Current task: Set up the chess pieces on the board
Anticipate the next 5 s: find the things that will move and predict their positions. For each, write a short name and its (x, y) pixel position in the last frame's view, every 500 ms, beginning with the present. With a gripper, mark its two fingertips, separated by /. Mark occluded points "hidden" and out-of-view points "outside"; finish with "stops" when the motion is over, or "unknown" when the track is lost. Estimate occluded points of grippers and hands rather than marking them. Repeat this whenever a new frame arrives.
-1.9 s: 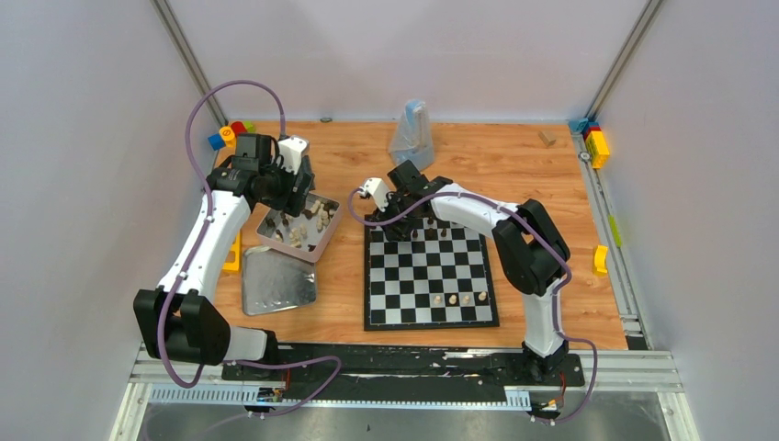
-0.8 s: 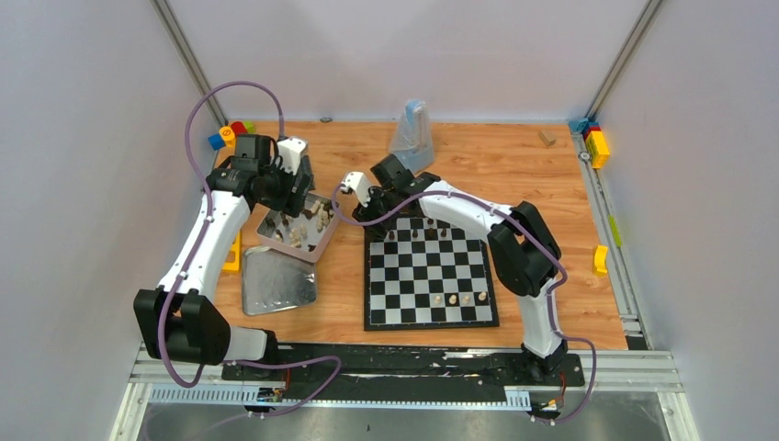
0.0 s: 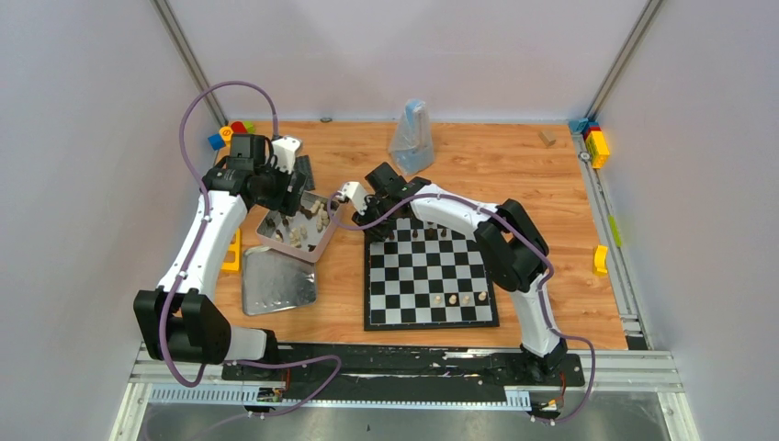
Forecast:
dark brown chess piece: (284, 213) (284, 213) (284, 213) (284, 213) (284, 213) (284, 213) (284, 213) (284, 213) (284, 213) (284, 213) (313, 191)
robot's left gripper: (271, 196)/(298, 207) (271, 196)/(298, 206) (271, 196)/(298, 206) (271, 196)/(299, 206) (271, 196)/(299, 206) (271, 196)/(299, 206) (271, 196)/(297, 207) (277, 209)/(294, 215) (280, 211)/(290, 214) (284, 212)/(287, 213) (289, 179)/(292, 180)
robot's right gripper: (370, 241)/(372, 236) (371, 239)/(372, 236) (375, 235)/(377, 232) (376, 236)/(377, 232) (375, 238)/(376, 235) (374, 243)/(379, 232) (372, 219)/(380, 199) (396, 225)/(405, 206) (404, 229)/(413, 211) (411, 229)/(420, 212) (431, 211)/(442, 196)

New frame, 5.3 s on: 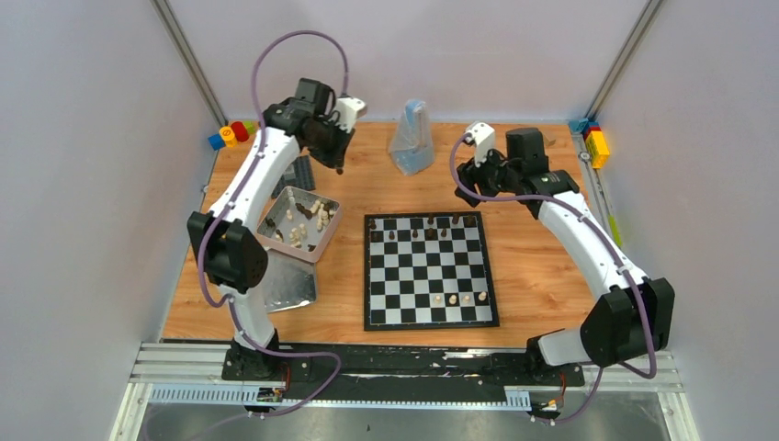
dark brown chess piece: (340, 171) (393, 195) (416, 212) (417, 216) stops
robot's left gripper: (340, 163)/(342, 165) (401, 191)/(403, 194) (419, 209)/(421, 211) (423, 212)/(425, 214) (424, 215)/(426, 217) (424, 216)/(427, 219) (419, 212)/(428, 223) (395, 194)/(408, 209) (352, 181)/(368, 194) stops
robot's right gripper: (457, 192)/(471, 179) (492, 179)/(509, 170) (491, 181)/(508, 172) (491, 183)/(507, 174) (491, 183)/(507, 174) (490, 183)/(507, 174) (486, 184)/(502, 175) (467, 191)/(480, 183) (431, 207)/(442, 198) (427, 216)/(435, 209) (427, 217)/(432, 212)

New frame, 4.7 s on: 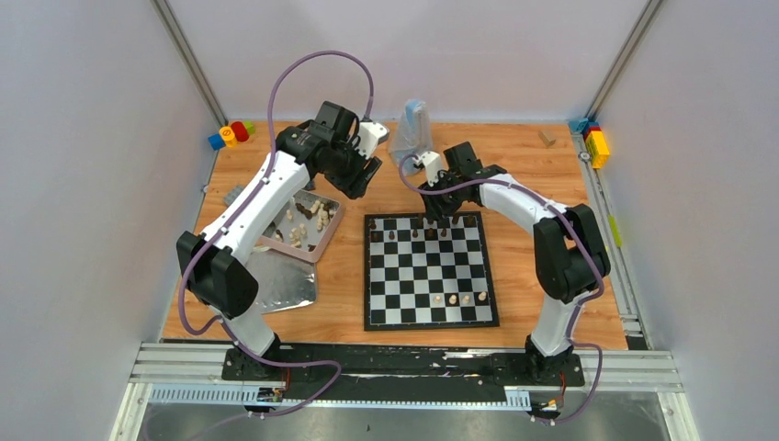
robot's left gripper: (349, 180)/(365, 194) (346, 180)/(363, 194) (345, 180)/(362, 194) (345, 180)/(361, 194) (345, 180)/(361, 194) (345, 181)/(361, 195) (345, 180)/(361, 195) (342, 179)/(359, 193) (330, 169)/(349, 184) stops

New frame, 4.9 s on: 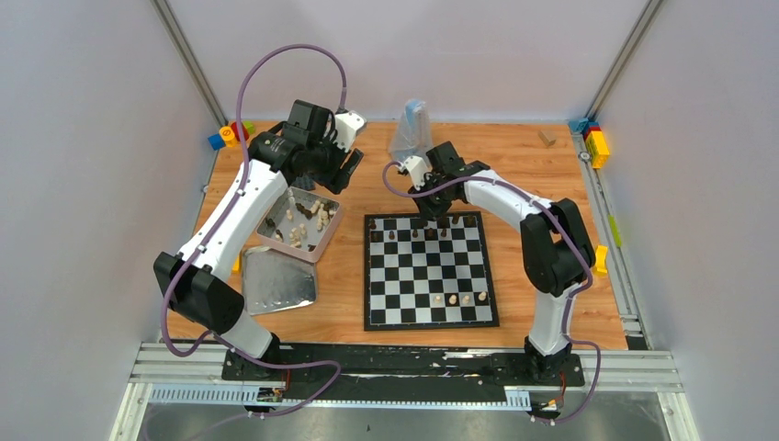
dark brown chess piece: (306, 212) (306, 212) (306, 212) (306, 212) (306, 212) (306, 212) (306, 212) (305, 212) (307, 207) (331, 186) (381, 191)
robot's left gripper: (327, 169)/(347, 184) (327, 169)/(347, 185) (327, 170)/(347, 185) (317, 171)/(339, 187) (291, 186)/(312, 194) (295, 199)/(310, 203) (295, 203)/(309, 206) (299, 206)/(306, 207) (302, 202)/(307, 202) (331, 175)/(335, 177) (387, 182)/(389, 187)
robot's right gripper: (425, 218)/(427, 215) (428, 217)/(430, 215) (429, 217)/(432, 214) (426, 216)/(438, 203) (430, 207)/(442, 193) (433, 214)/(444, 202) (432, 215)/(443, 203) (433, 216)/(443, 203) (433, 216)/(443, 203) (419, 220)/(428, 208) (399, 212)/(403, 198)

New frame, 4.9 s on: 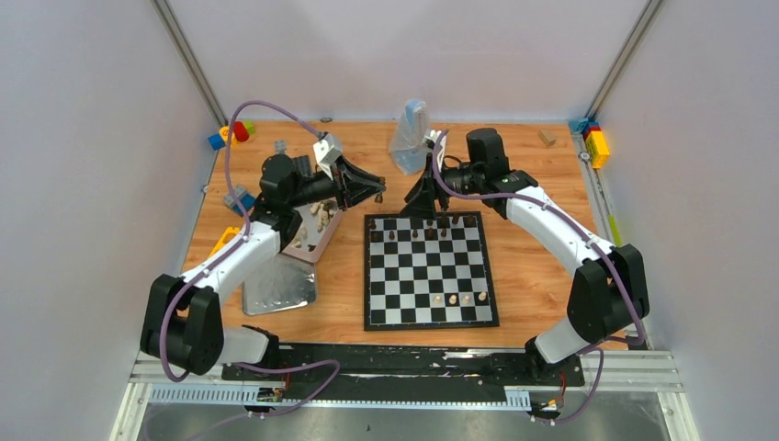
dark brown chess piece: (380, 191) (390, 192) (396, 192) (397, 192) (398, 192) (399, 196) (403, 204) stops
robot's left gripper: (383, 181)/(385, 186) (397, 181)/(399, 187) (398, 182)/(400, 187) (399, 184)/(400, 190) (398, 185)/(400, 190) (400, 173)/(405, 193) (407, 189)/(411, 206) (406, 198)/(409, 210) (406, 198)/(409, 209) (406, 187)/(410, 201) (407, 196)/(412, 209)
robot's right gripper: (400, 213)/(404, 199) (396, 205)/(398, 193) (392, 206)/(393, 198) (391, 204)/(391, 198) (391, 204)/(391, 200) (399, 207)/(399, 202) (400, 216)/(401, 211) stops

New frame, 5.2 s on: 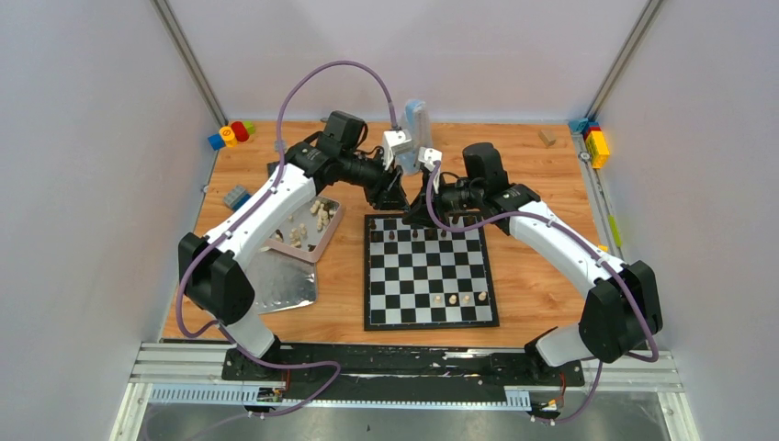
dark brown chess piece: (407, 210) (407, 210) (408, 202) (417, 210) (417, 219) stops
robot's left gripper: (407, 199)/(411, 210) (408, 203)/(409, 204) (411, 194)/(411, 195) (421, 204)/(421, 205) (423, 211)/(423, 212) (421, 211)/(422, 212) (420, 214)/(421, 215) (419, 215)/(420, 216) (421, 217)/(421, 218) (416, 213)/(422, 225) (409, 189)/(419, 210)
robot's right gripper: (402, 220)/(403, 215) (404, 221)/(407, 210) (444, 212)/(456, 194) (459, 215)/(474, 198) stops

